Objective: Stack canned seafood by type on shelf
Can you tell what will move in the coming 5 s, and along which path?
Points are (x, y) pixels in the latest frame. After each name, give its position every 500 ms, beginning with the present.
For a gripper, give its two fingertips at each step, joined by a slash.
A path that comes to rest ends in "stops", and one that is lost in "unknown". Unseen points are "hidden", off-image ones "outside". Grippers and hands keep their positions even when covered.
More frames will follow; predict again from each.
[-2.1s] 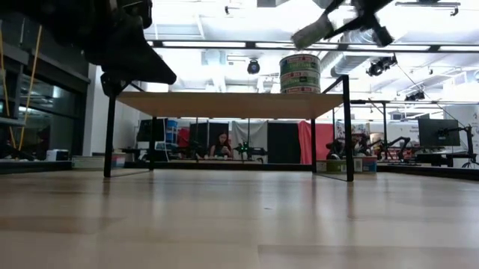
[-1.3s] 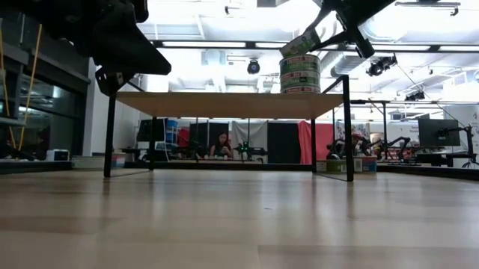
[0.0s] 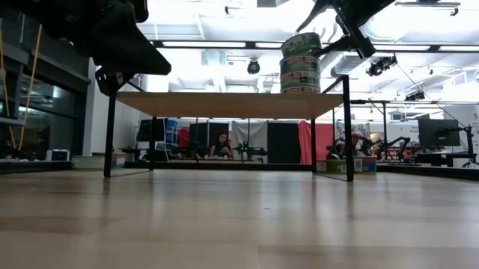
robot's left gripper: (170, 71)/(170, 71) (169, 72)/(169, 72) (166, 77)/(166, 77) (166, 77)/(166, 77) outside outside outside outside outside outside outside
robot's right gripper: (296, 34)/(311, 57) (294, 31)/(309, 54) (292, 38)/(311, 57) (304, 37)/(326, 53) (348, 23)/(368, 41) (429, 75)/(460, 87) (395, 89)/(423, 107) (381, 83)/(408, 105) (357, 61)/(381, 89) (355, 26)/(373, 68) outside

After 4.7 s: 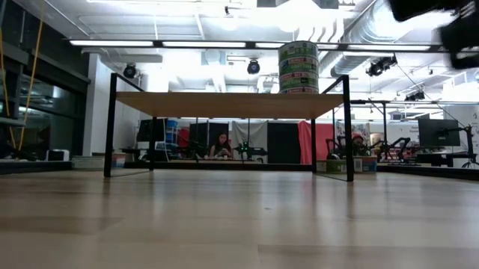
green tuna can with pull tab: hidden hidden hidden hidden (308, 181) (308, 181) (308, 181) (294, 164) (270, 152) (255, 148) (253, 148)
robot's left gripper: outside outside outside (119, 20)/(119, 20) (142, 70)/(142, 70) (255, 108)/(255, 108) (274, 155)/(274, 155) (267, 164)/(267, 164) (253, 171)/(253, 171) (173, 121)/(173, 121) (136, 84)/(136, 84)
robot's right gripper: outside/(447, 34) outside outside outside (258, 119)/(258, 119) (411, 153)/(411, 153) (371, 176)/(371, 176) (337, 157)/(337, 157) (300, 96)/(300, 96) outside (268, 62)/(282, 95)

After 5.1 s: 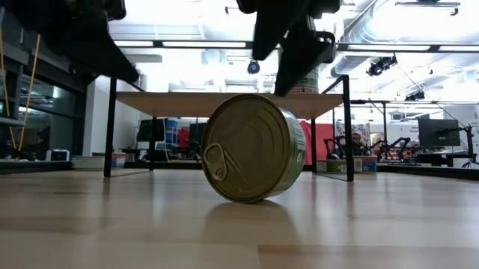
green tuna can with pull tab: (253, 148) (251, 148) (232, 108) (237, 64) (240, 36) (236, 73) (241, 77) (247, 80) (253, 80) (256, 87) (256, 87)
robot's left gripper: (138, 79)/(138, 79) (138, 75)/(138, 75) (141, 49)/(141, 49) (137, 3)/(137, 3) (136, 13)/(136, 13) (135, 14)/(135, 14) (134, 15)/(134, 15) (134, 16)/(134, 16) stops
robot's right gripper: (262, 62)/(280, 95) (251, 134)/(276, 147) (238, 92)/(247, 103) (345, 66)/(352, 78) (236, 28)/(241, 42) (235, 64)/(242, 78) (242, 67)/(250, 83) (237, 61)/(254, 88) (249, 62)/(266, 87) (259, 58)/(284, 76) (250, 19)/(276, 43)

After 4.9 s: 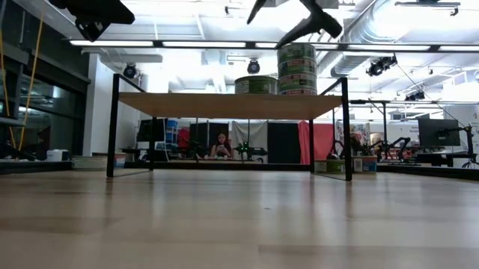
robot's left gripper: (133, 19)/(133, 19) (135, 20)/(135, 20) (136, 20)/(136, 20) (136, 20)/(136, 20) (139, 9)/(139, 9) (147, 3)/(147, 3) (147, 2)/(147, 2) (58, 3)/(58, 3) (75, 93)/(75, 93) (91, 107)/(91, 107) (100, 109)/(100, 109)
robot's right gripper: (248, 25)/(274, 48) (260, 51)/(268, 57) (260, 80)/(260, 80) (261, 90)/(261, 90) (253, 62)/(253, 62) (226, 69)/(226, 69) (201, 29)/(201, 29) (402, 98)/(402, 98) (430, 122)/(430, 122) (382, 105)/(382, 105) (360, 99)/(360, 99)

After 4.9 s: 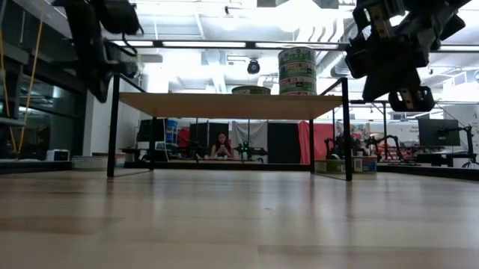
green and white can: (88, 163) (88, 163) (88, 163) (88, 163) (89, 163) (92, 163) (87, 164) (81, 164) (79, 165) stops
robot's left gripper: (103, 101)/(103, 101) (90, 128)/(90, 128) (104, 135)/(104, 135) (91, 133)/(91, 133) (90, 148)/(90, 148) (97, 155)/(97, 155) (92, 160)/(92, 160) (73, 160)/(73, 160) (78, 161)/(78, 161) (72, 159)/(72, 159) (67, 159)/(67, 159)
robot's right gripper: (366, 100)/(366, 100) (345, 98)/(345, 98) (344, 97)/(344, 97) (344, 97)/(344, 97) (343, 95)/(343, 95) (339, 91)/(339, 91) stops

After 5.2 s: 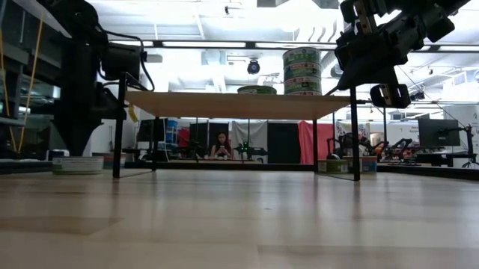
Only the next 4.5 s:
green tuna can: (302, 56) (303, 56) (303, 56) (303, 56) (306, 56) (310, 56) (313, 56) stops
green tuna can with pull tab: (257, 93) (259, 93) (259, 93) (259, 93) (263, 93) (268, 92) (272, 91) (279, 90) stops
green and white can: (78, 165) (82, 165) (69, 165) (56, 166) (48, 166) (44, 167) (28, 169) (22, 173) (11, 175) (21, 175)
wooden shelf with black frame: (237, 126) (239, 126) (239, 126) (239, 126) (243, 125) (248, 123) (253, 122) (260, 119) stops
green tuna can: (302, 70) (304, 70) (304, 70) (304, 70) (307, 70) (311, 70) (313, 70) (317, 69) stops
green tuna can: (302, 84) (304, 84) (304, 84) (304, 84) (307, 84) (311, 84) (313, 84) (317, 84) stops
green tuna can: (303, 99) (305, 99) (305, 99) (305, 99) (308, 99) (312, 99) (314, 99) (318, 98) stops
robot's left gripper: (69, 161)/(69, 161) (79, 153)/(79, 153) (75, 161)/(75, 161) (44, 161)/(44, 161) (35, 162)/(35, 162) (29, 163)/(29, 163) (19, 163)/(19, 163) outside outside (1, 169)/(1, 169)
robot's right gripper: (339, 89)/(339, 89) (339, 89)/(339, 89) (339, 89)/(339, 89) (340, 89)/(340, 89) (341, 88)/(341, 88) (341, 88)/(341, 88) (341, 88)/(341, 88) (350, 68)/(350, 68) (339, 34)/(339, 34) (267, 59)/(267, 59)

